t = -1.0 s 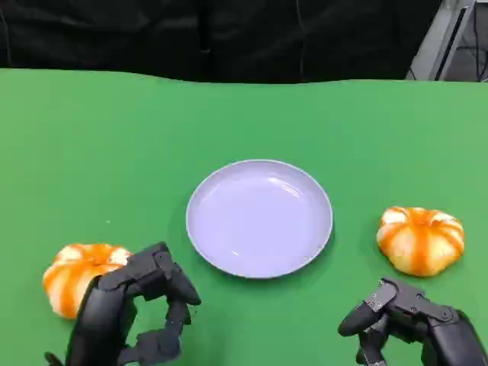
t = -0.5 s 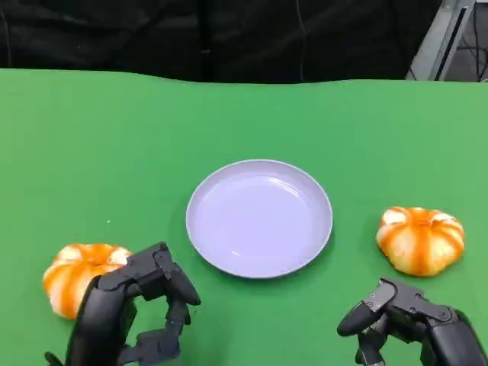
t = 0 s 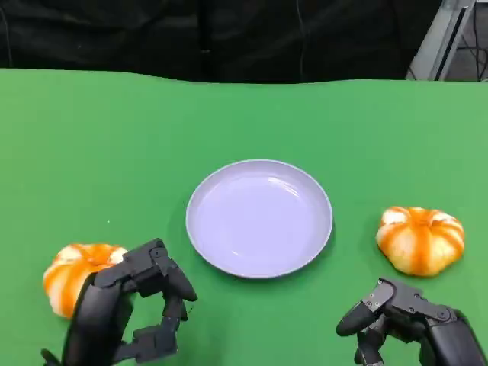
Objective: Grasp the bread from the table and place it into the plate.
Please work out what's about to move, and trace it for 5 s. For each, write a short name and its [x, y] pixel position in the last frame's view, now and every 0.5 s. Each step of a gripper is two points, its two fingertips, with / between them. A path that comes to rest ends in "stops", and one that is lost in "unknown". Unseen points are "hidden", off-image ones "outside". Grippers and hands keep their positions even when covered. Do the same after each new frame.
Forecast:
orange-striped round bread: [90, 280] [90, 280] [90, 280] [93, 276] [112, 258] [159, 230] [226, 200] [255, 193] [255, 211] [254, 221] [254, 221]
left gripper: [175, 295]/[195, 298] [159, 317]/[156, 223] [129, 321]/[121, 225] [116, 306]/[113, 234] [133, 282]/[131, 234] [181, 255]/[178, 217] [240, 229]/[245, 190] [256, 229]/[279, 171] [249, 243]/[278, 169] [230, 256]/[251, 188] [200, 269]/[211, 217]
right gripper: [364, 332]/[338, 332] [360, 334]/[333, 333] [355, 334]/[327, 333] [352, 330]/[324, 329] stops

